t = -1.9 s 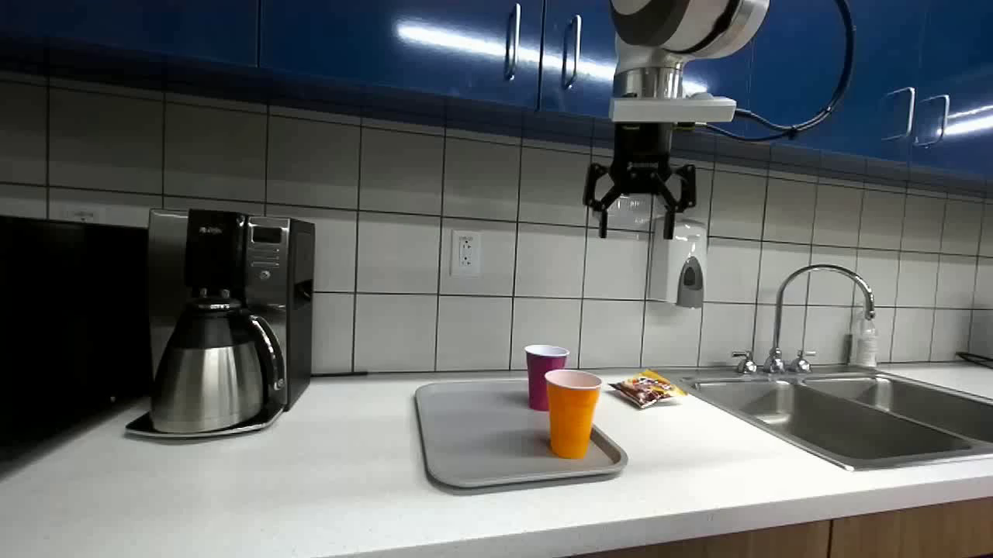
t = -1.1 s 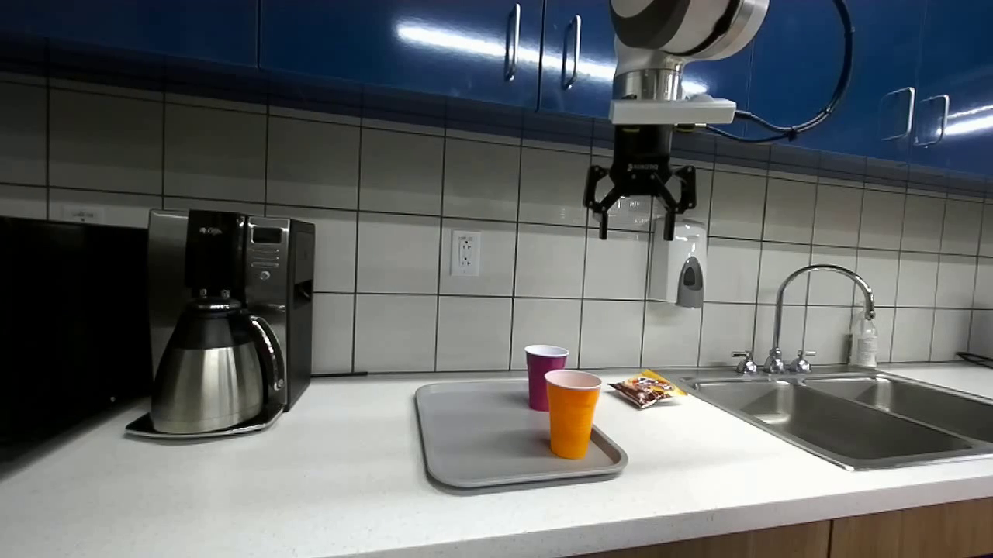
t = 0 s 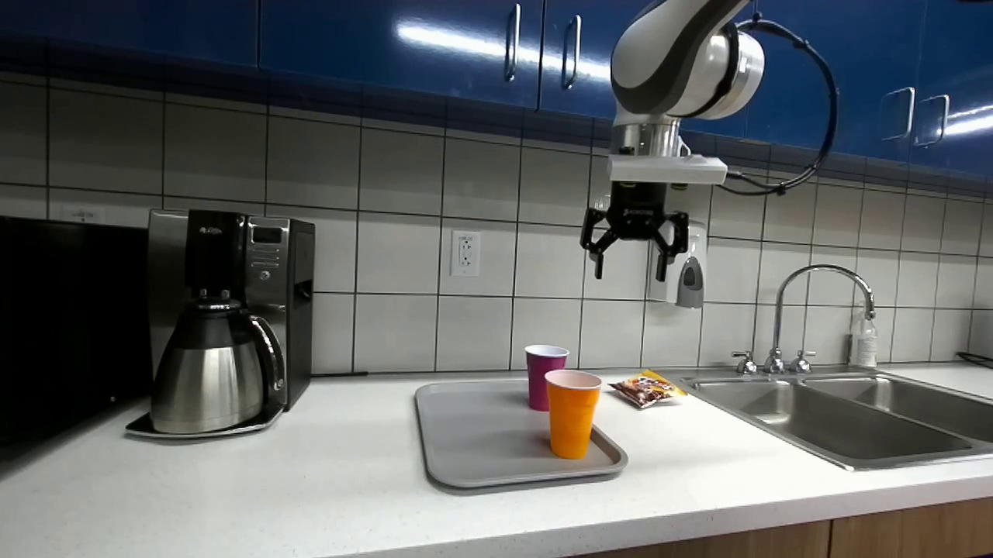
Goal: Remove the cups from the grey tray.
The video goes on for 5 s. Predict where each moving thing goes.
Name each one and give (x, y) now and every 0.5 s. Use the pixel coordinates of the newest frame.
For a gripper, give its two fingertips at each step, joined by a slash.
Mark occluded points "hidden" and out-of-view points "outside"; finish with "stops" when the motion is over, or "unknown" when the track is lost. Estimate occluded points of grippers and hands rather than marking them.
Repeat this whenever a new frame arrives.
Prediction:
orange plastic cup: (573, 412) (573, 412) (573, 412) (573, 412) (573, 412) (573, 412) (573, 412) (573, 412) (573, 402) (574, 384) (599, 375)
gripper: (657, 280)/(601, 278) (650, 302)/(596, 301) (641, 325)/(589, 325) (634, 345)/(582, 348) (635, 365)/(584, 369) (632, 381)/(580, 386) (629, 391)/(577, 396) (613, 401)/(586, 402) (598, 395)/(596, 395) (598, 372)/(595, 372) (621, 362)/(619, 362)

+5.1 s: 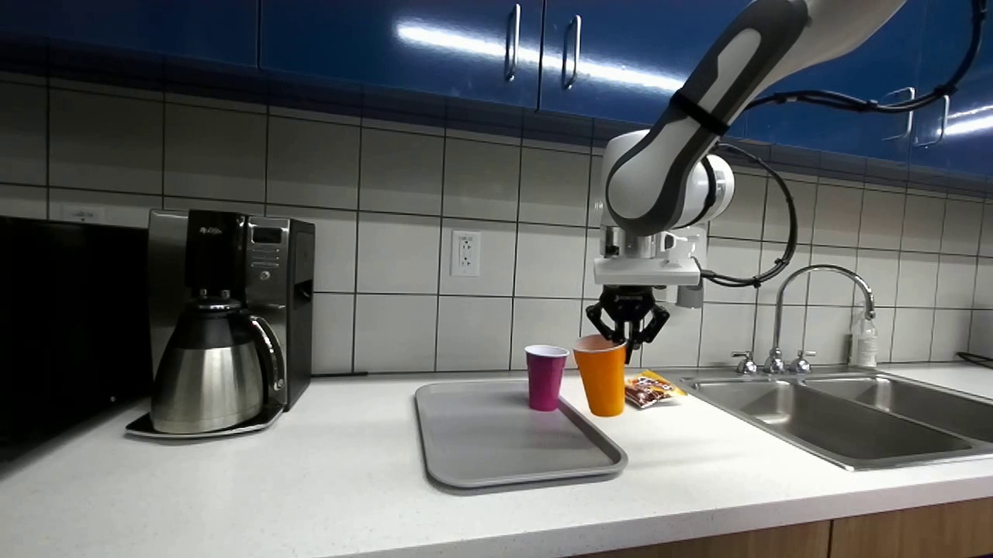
orange plastic cup: (602, 374) (635, 381) (661, 398) (678, 414) (686, 423) stops
gripper: (626, 362)/(623, 362) (659, 369)/(656, 369) (689, 386)/(686, 386) (706, 401)/(703, 401) (725, 402)/(693, 400) (737, 372)/(677, 367) (731, 350)/(672, 344) (711, 336)/(655, 331) (677, 336)/(626, 333) (635, 343)/(589, 341) (606, 348)/(563, 346)

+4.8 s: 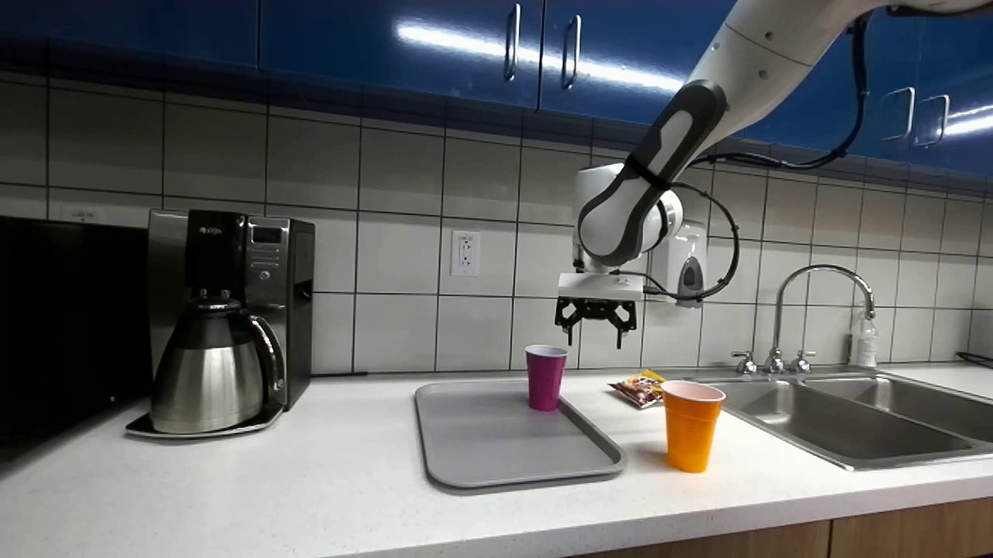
purple plastic cup: (545, 377) (545, 377) (545, 377) (547, 373) (549, 369) (552, 361) (571, 353) (594, 352) (618, 364) (628, 381) (632, 389)
gripper: (616, 346)/(572, 344) (594, 351)/(552, 350) (586, 362)/(546, 361) (576, 370)/(558, 369) (569, 367)/(567, 367) (572, 353)/(569, 353) (587, 340)/(585, 339) (615, 344)/(613, 343) (640, 353)/(637, 353) (650, 373)/(647, 373) (662, 379)/(646, 379)

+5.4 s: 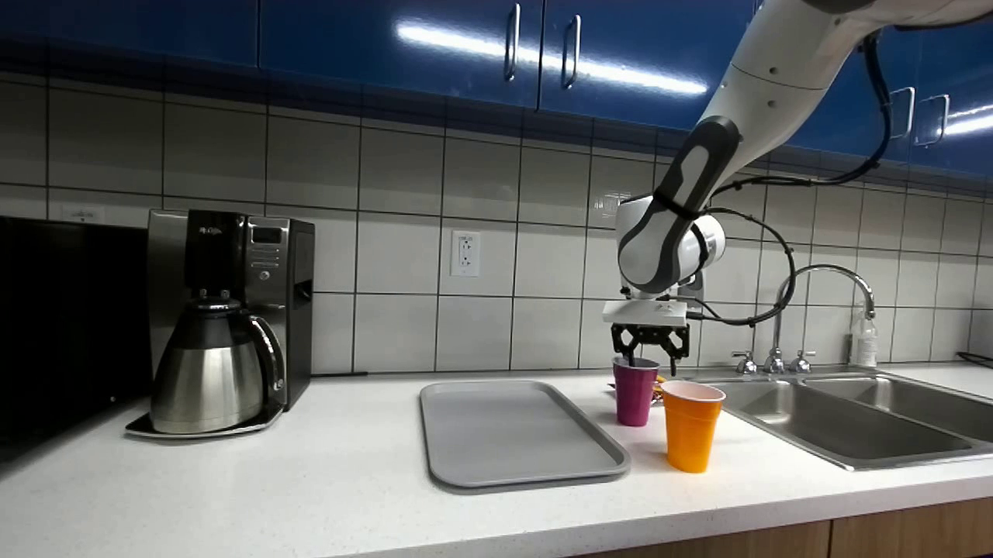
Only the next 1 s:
gripper: (672, 373)/(635, 371) (674, 351)/(628, 348) (670, 335)/(622, 331)

